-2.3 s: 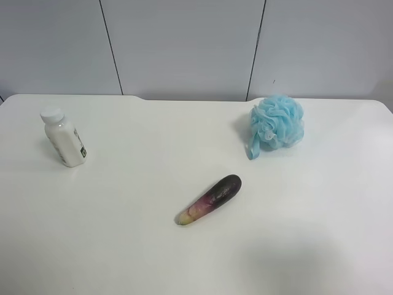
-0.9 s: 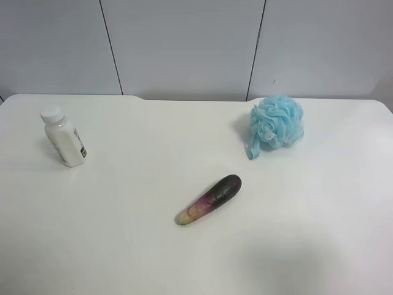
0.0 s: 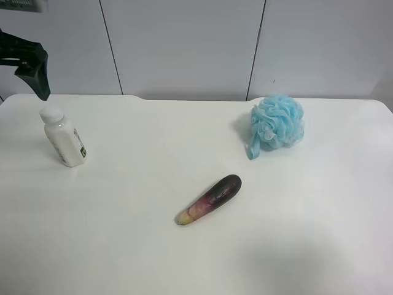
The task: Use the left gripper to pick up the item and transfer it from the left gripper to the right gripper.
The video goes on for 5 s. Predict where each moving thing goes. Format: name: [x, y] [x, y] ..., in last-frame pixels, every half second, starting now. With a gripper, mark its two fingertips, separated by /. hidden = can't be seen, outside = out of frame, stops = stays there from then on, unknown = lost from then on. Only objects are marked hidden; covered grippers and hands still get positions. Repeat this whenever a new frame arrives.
white milk bottle: [64, 138] [64, 138] [64, 138] [64, 138] [64, 138] [64, 138] [67, 137] [66, 136] [61, 128] [68, 112] [94, 101]
left gripper: [0, 104]/[45, 100] [24, 114]/[81, 109] [29, 120]/[85, 112] [34, 128]/[88, 119] [36, 134]/[90, 125] [38, 138]/[91, 128] [44, 139]/[85, 131] [46, 138]/[78, 133] [40, 130]/[74, 125] [45, 115]/[78, 107] [69, 105]/[102, 93]

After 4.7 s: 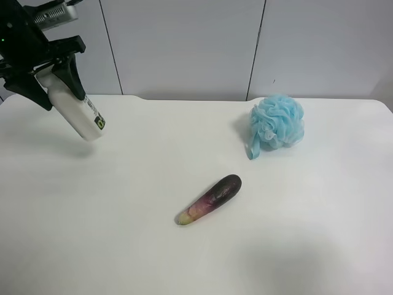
white milk bottle: [73, 106] [106, 98] [132, 101] [153, 105] [154, 105] [158, 103] [169, 97] [177, 94] [179, 93] [183, 91] [187, 89]
left gripper: [49, 109]/[82, 100] [81, 102]/[114, 90] [106, 104]/[139, 91] [126, 108]/[159, 95] [127, 108]/[160, 94] [131, 107]/[164, 92] [141, 103]/[174, 84] [148, 101]/[180, 79] [150, 99]/[182, 78] [153, 97]/[185, 75] [157, 95]/[188, 71]
right gripper: outside outside outside outside outside outside outside [308, 106]/[356, 61] [264, 116]/[304, 65] [218, 125]/[251, 71] [194, 129]/[224, 74]

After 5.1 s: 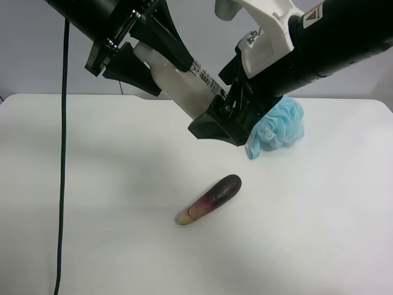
left gripper: [157, 95]/[189, 70] [160, 93]/[189, 70] [162, 90]/[191, 68] [162, 90]/[191, 69] [160, 91]/[192, 68] [156, 93]/[201, 57] outside outside outside outside outside
right gripper: [190, 129]/[219, 75] [186, 132]/[215, 77] [178, 139]/[206, 84] [173, 131]/[199, 82] [179, 120]/[195, 91] [180, 123]/[195, 94] stops

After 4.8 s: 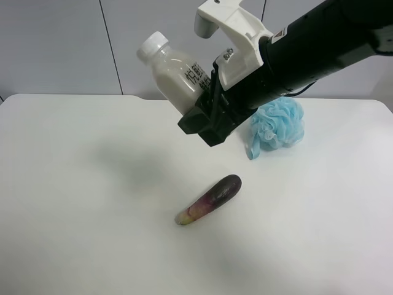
white milk bottle: [187, 84] [188, 85] [195, 86] [250, 111] [306, 135] [347, 156] [349, 170] [332, 178] [324, 188] [322, 198] [321, 202]
right gripper: [179, 125]/[195, 95] [179, 124]/[195, 95] [182, 123]/[198, 96] [234, 142]/[248, 119] [285, 161]/[297, 141] [322, 177]/[333, 159] [323, 186]/[333, 170] [307, 190]/[317, 177] [299, 197]/[307, 181] [297, 200]/[302, 181] [305, 186]/[310, 164]

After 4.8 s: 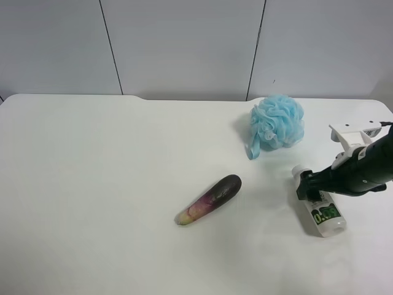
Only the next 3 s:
right gripper: [298, 195]/[302, 175] [319, 168]/[327, 143] outside outside outside outside outside

